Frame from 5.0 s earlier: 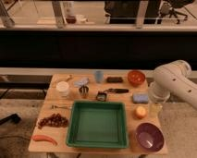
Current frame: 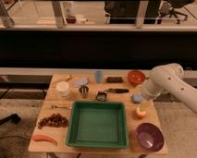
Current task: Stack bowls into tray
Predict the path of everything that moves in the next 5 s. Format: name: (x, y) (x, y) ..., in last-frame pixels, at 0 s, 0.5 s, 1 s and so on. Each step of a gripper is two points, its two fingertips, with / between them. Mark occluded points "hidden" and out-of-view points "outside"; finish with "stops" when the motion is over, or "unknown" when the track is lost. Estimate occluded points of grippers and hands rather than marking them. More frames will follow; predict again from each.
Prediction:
robot's right gripper: (141, 108)/(136, 88) (137, 94)/(134, 76) (133, 87)/(130, 70) (133, 88)/(130, 72) (131, 85)/(128, 69) (130, 85)/(127, 69) (128, 86)/(125, 69) (130, 86)/(128, 70) (135, 87)/(134, 71) (136, 90)/(136, 75) (137, 84)/(137, 77)

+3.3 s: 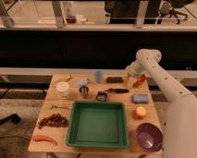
red bowl: (136, 78) (136, 78) (136, 78) (136, 77) (137, 72) (138, 67) (137, 69) (137, 72) (137, 75) (136, 78) (136, 81)
robot's right gripper: (128, 86)/(126, 69) (133, 87)/(132, 71) (136, 88)/(135, 73) (137, 88)/(136, 78) (139, 78)/(139, 76) (141, 72)/(141, 71) (147, 76)/(147, 74) (158, 88)/(158, 85) (155, 92)/(155, 90) (149, 92)/(149, 90) (142, 93)/(141, 89)

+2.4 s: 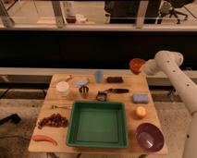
red bowl: (138, 66) (138, 69) (137, 72) (137, 74) (136, 77) (136, 80) (135, 83) (138, 87) (146, 96) (153, 109) (153, 117)
robot's right gripper: (140, 72)/(140, 71) (145, 74)/(145, 73) (156, 85)/(156, 81) (157, 93)/(156, 91) (150, 91)/(149, 89) (143, 95)/(142, 90) (138, 93)/(137, 90) (143, 97)/(141, 91) (155, 109)/(154, 107) (160, 122)/(159, 120) (157, 131)/(157, 129)

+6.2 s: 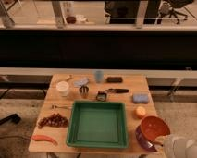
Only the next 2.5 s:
red bowl: (155, 130) (155, 132) (151, 133) (149, 143) stops
purple bowl: (150, 137) (150, 137) (150, 137) (148, 141) stops
robot's right gripper: (158, 142)/(158, 140) (157, 146)/(157, 139) (156, 155)/(153, 130) (154, 156)/(151, 127) (154, 156)/(149, 126) outside/(149, 129)

